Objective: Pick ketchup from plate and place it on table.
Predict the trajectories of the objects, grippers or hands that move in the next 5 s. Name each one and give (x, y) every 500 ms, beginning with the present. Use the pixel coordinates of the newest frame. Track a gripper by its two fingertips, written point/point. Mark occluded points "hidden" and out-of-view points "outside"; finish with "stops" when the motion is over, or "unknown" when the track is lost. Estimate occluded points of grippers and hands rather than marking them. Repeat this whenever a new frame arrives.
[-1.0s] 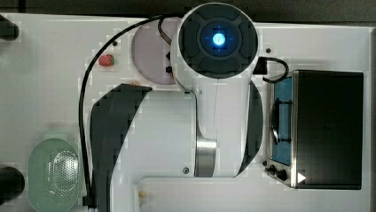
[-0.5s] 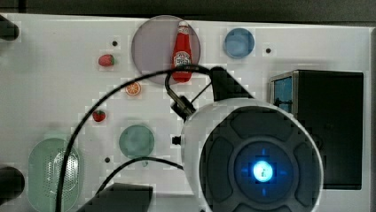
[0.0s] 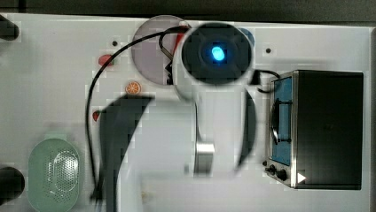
red ketchup bottle: (182, 53) hidden hidden hidden hidden hidden hidden hidden hidden hidden (206, 114)
robot gripper: (177, 81)/(215, 82) (172, 63)/(203, 63) (172, 56)/(200, 56) (172, 51)/(198, 51) (172, 52)/(196, 52) (173, 53)/(194, 53) (175, 53)/(191, 53) (177, 43)/(194, 43) (187, 35)/(209, 36) (193, 74)/(214, 77) (197, 110)/(217, 114)

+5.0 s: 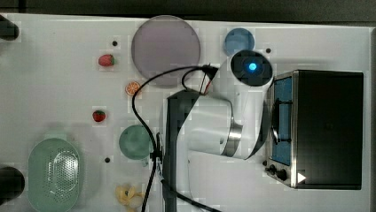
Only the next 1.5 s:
red ketchup bottle: (207, 114) (199, 121) stops
robot gripper: (198, 110)/(218, 114) (192, 118)/(208, 121) (189, 118)/(208, 122) (187, 116)/(209, 121)

